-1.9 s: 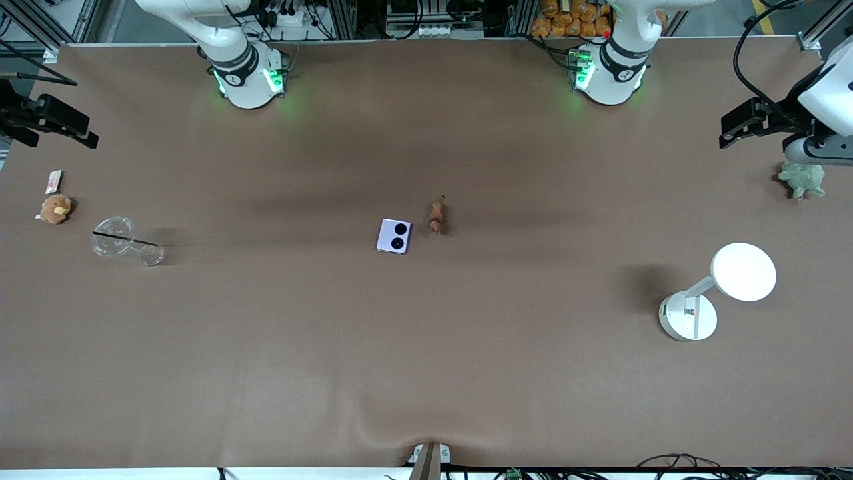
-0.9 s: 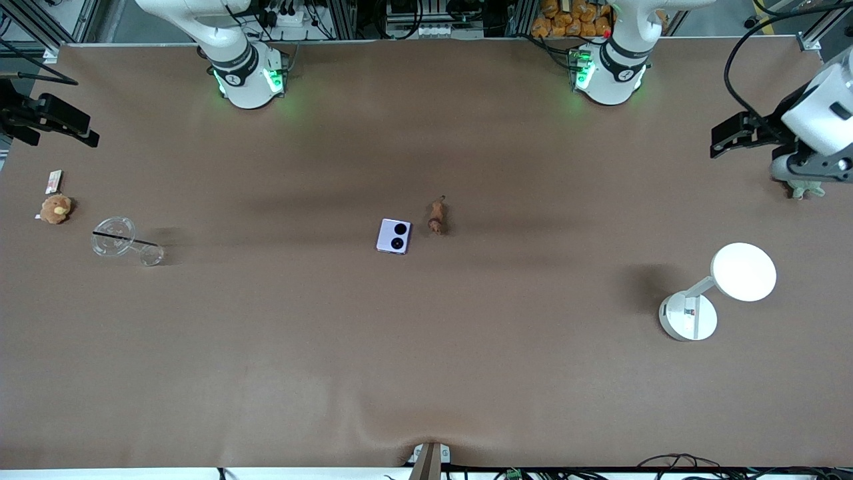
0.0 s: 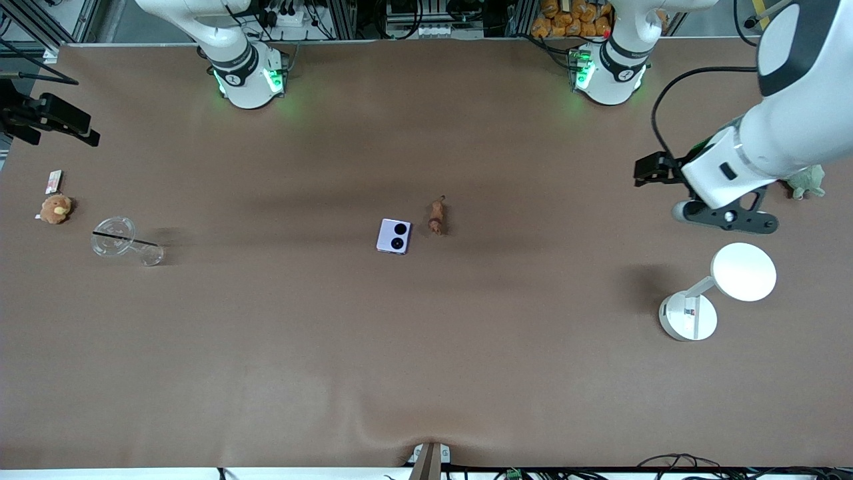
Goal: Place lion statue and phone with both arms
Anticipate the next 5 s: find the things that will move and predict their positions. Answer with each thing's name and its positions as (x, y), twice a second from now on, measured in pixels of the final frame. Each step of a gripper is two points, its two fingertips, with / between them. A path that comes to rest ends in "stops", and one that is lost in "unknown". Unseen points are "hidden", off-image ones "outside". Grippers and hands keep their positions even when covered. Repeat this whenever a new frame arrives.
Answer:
robot's left gripper: (638, 184)/(689, 192) (568, 202)/(615, 204) (465, 185)/(508, 183) (420, 191)/(459, 189) (422, 205)/(458, 205) (423, 218)/(457, 218) (421, 223)/(448, 220) (423, 227)/(436, 225) (464, 257)/(478, 251) (535, 302)/(550, 298) (592, 330)/(608, 332)
robot's right gripper: (42, 140)/(96, 141) (42, 140)/(96, 141) (42, 140)/(96, 141) (41, 140)/(96, 141) (39, 140)/(94, 141) (38, 140)/(92, 142) (43, 146)/(97, 148) (67, 162)/(119, 162) (124, 174)/(175, 172) (269, 203)/(313, 207) (338, 235)/(377, 237)

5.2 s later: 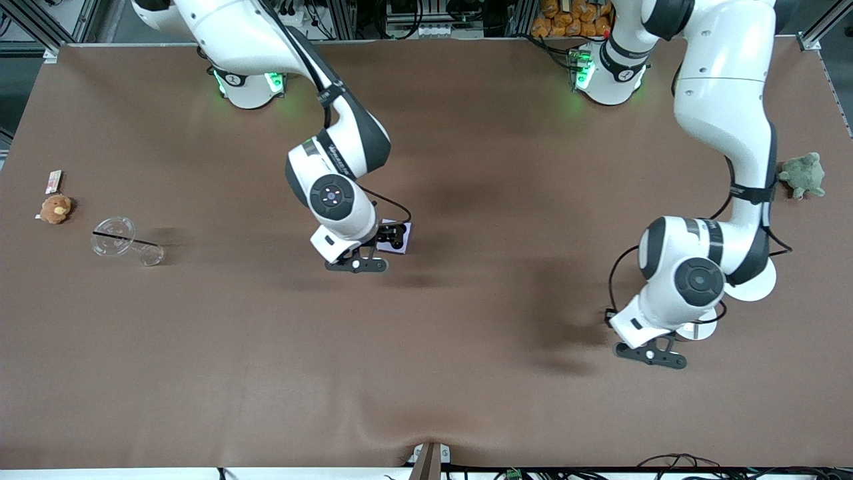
lavender folded phone: (395, 236) (395, 236) (395, 236) (395, 236) (395, 236) (393, 236) (365, 242) (298, 257) (238, 261) (212, 258) (201, 260)
robot's left gripper: (618, 331)/(634, 334) (614, 311)/(628, 314) (608, 308)/(623, 310) (596, 313)/(623, 316) (600, 320)/(641, 325) (612, 263)/(653, 267) (650, 208)/(698, 213) (688, 196)/(743, 200) (719, 174)/(777, 179) (711, 169)/(769, 175) (717, 164)/(775, 170)
robot's right gripper: (355, 239)/(392, 239) (367, 237)/(401, 238) (374, 238)/(407, 241) (376, 238)/(409, 240) (377, 238)/(410, 241) (379, 238)/(408, 240) (365, 236)/(394, 240) (291, 257)/(321, 262) (221, 262)/(251, 266) (197, 261)/(226, 263) (187, 262)/(215, 262)

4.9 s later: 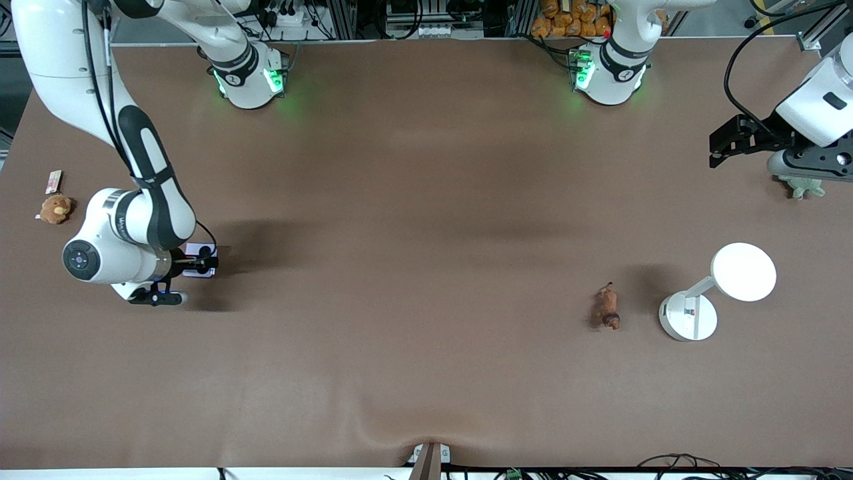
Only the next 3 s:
robot's left gripper: (714, 165)/(772, 171) (729, 159)/(789, 164) (735, 158)/(796, 162) (734, 157)/(795, 161) (736, 156)/(798, 160) stops
robot's right gripper: (187, 262)/(215, 263) (193, 261)/(221, 260) (186, 259)/(218, 258) (151, 281)/(187, 279) (84, 288)/(138, 279) (37, 220)/(94, 217) (43, 163)/(95, 167)

